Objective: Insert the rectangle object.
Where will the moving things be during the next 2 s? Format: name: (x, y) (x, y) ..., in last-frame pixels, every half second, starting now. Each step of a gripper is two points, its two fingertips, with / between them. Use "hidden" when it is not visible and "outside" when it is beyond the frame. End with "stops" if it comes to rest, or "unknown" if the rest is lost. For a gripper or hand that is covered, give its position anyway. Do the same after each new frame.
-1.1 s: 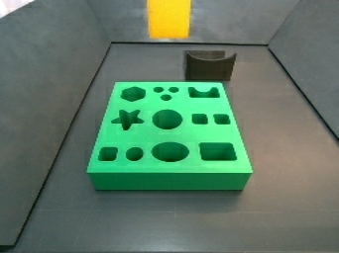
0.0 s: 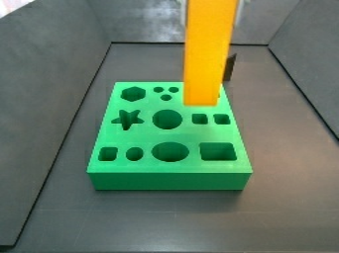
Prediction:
orange rectangular block: (208, 38) (226, 79) (240, 98) (240, 110) (233, 127)
robot gripper: (184, 24)/(236, 24) (202, 69)/(254, 71) (216, 90)/(269, 91) (218, 102)/(269, 103) (213, 119)/(261, 120)

